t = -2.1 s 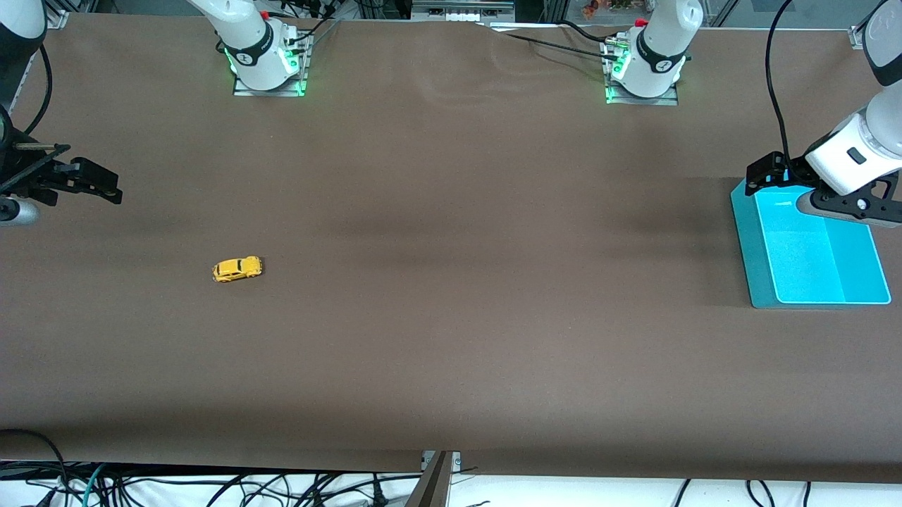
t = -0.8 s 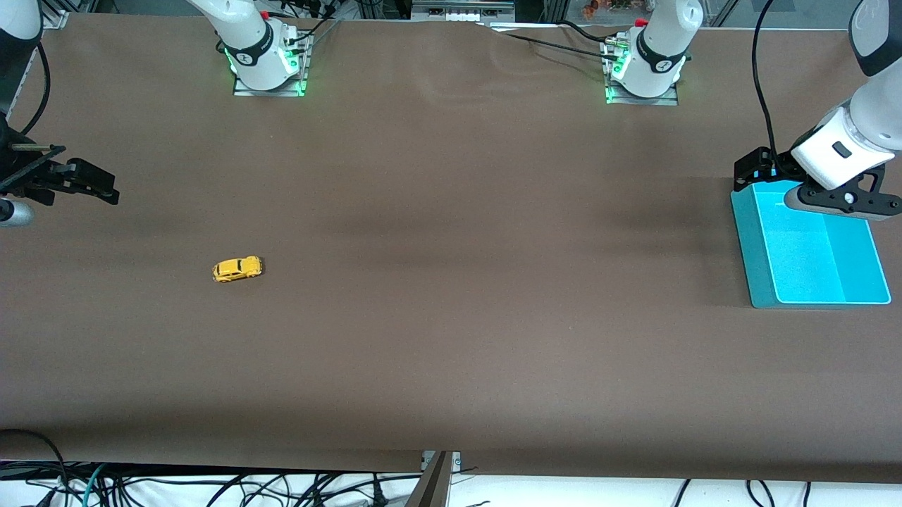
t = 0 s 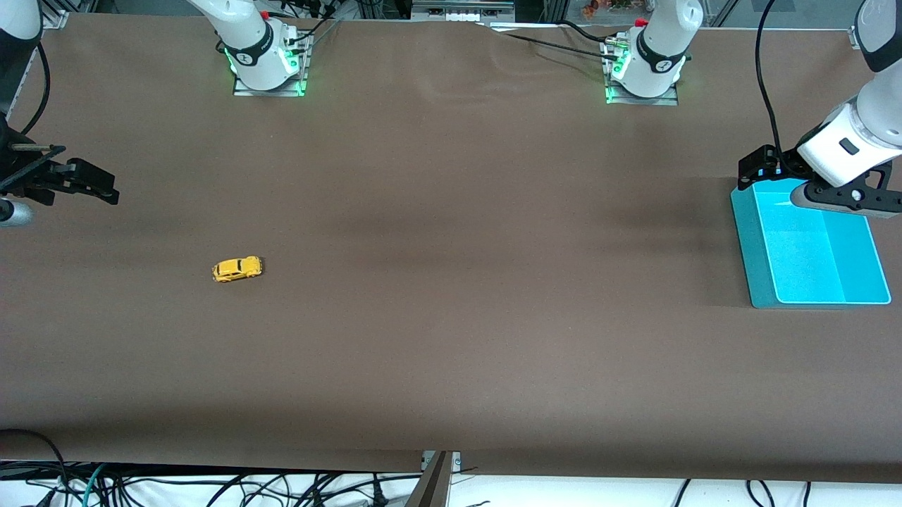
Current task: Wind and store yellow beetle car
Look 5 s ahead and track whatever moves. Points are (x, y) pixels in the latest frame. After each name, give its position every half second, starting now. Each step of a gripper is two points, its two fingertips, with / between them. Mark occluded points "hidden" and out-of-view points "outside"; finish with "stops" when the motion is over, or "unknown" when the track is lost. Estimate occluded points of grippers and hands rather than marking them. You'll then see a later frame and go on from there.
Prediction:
robot's right gripper: (54, 199)/(113, 198) (54, 199)/(112, 198) (54, 199)/(112, 198) (82, 202)/(137, 200) (117, 225)/(165, 209) (151, 262)/(183, 228) (179, 285)/(195, 245) (203, 290)/(212, 251) (215, 291)/(220, 254) (224, 286)/(226, 251) (227, 283)/(226, 251)

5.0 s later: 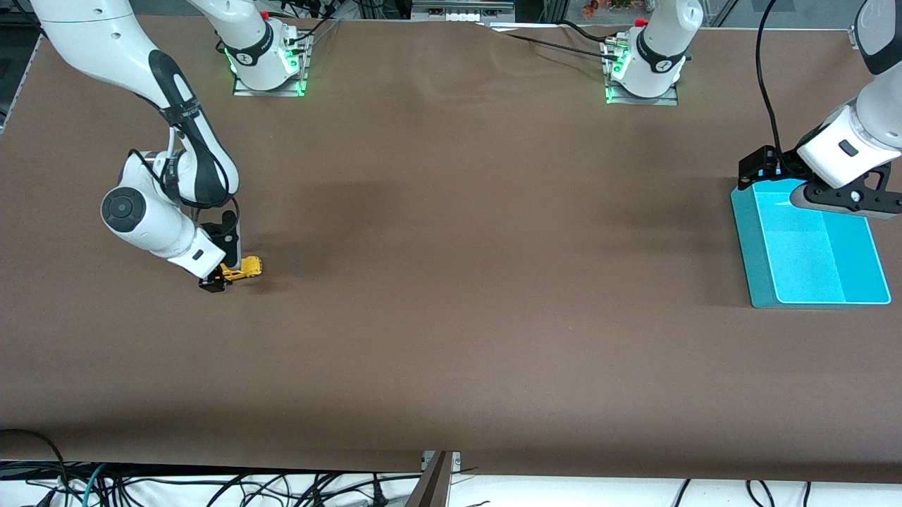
yellow beetle toy car: (238, 269) (238, 268) (235, 268) (233, 269) (220, 269) (208, 269) (195, 269) (201, 269) (259, 269) (402, 268) (530, 267)
robot's right gripper: (227, 283)/(226, 251) (229, 279)/(228, 256) (232, 275)/(232, 260) (226, 275)/(227, 261) (212, 276)/(215, 261) (198, 276)/(201, 261) (184, 275)/(187, 261) (180, 276)/(183, 260) (156, 297)/(162, 258) (116, 294)/(137, 250) (75, 278)/(115, 238)

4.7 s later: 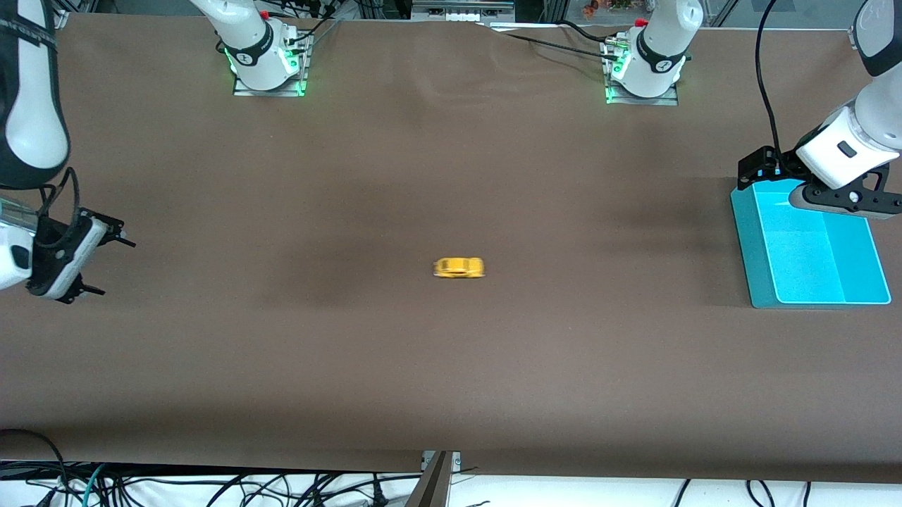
yellow beetle toy car: (459, 268) (570, 266) (628, 266) stops
robot's left gripper: (741, 184)/(795, 191) (742, 184)/(795, 192) (742, 189)/(795, 197) (723, 221)/(772, 229) (694, 243)/(738, 251) (661, 251)/(701, 259) (633, 248)/(670, 258) (634, 240)/(663, 265) (640, 243)/(652, 276) (634, 247)/(634, 281) (629, 247)/(632, 280)
robot's right gripper: (101, 289)/(130, 246) (74, 265)/(118, 232) (83, 243)/(135, 224) (33, 240)/(95, 223) (30, 215)/(93, 202) (36, 184)/(97, 180) (21, 183)/(82, 179) stops

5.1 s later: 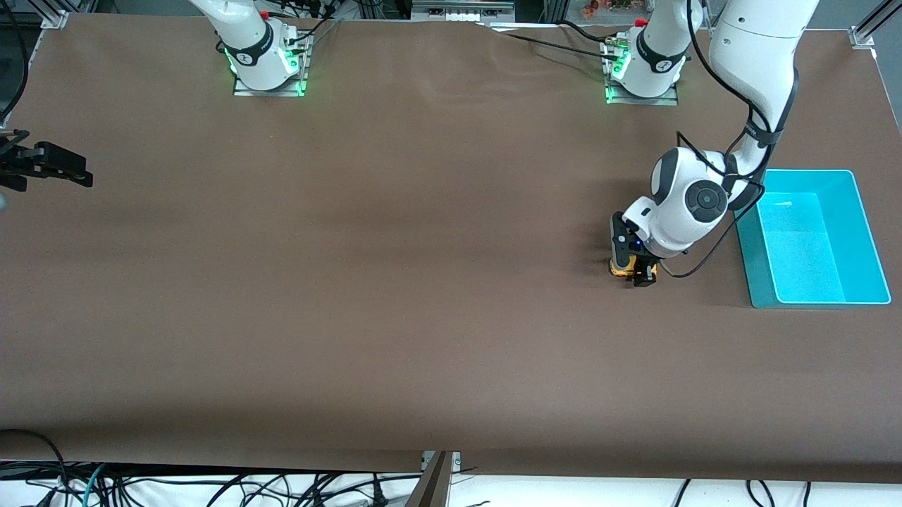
yellow beetle toy car: (633, 266) (645, 270) (697, 251) (767, 220) (790, 204) (778, 206) (777, 206) hidden hidden (777, 206) (777, 206)
robot's left gripper: (629, 249)/(632, 278) (635, 263)/(638, 280) (692, 245)/(698, 263) (767, 210)/(771, 230) (792, 194)/(794, 211) (768, 197)/(770, 213) (775, 196)/(782, 231) (778, 209)/(793, 246) (757, 225)/(783, 261) (754, 198)/(799, 226) (748, 188)/(800, 197)

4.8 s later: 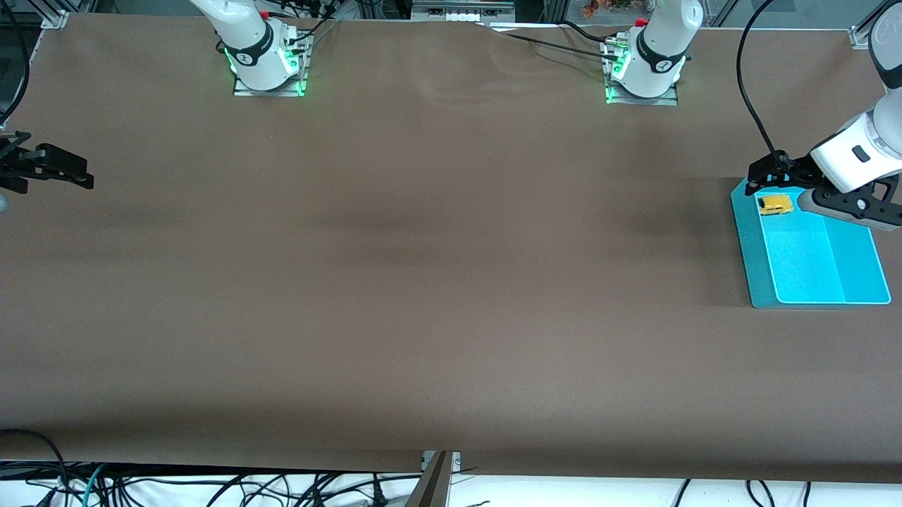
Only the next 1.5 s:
robot's left gripper: (749, 190)/(800, 204) (736, 181)/(792, 186) (741, 184)/(799, 188) (741, 184)/(799, 189)

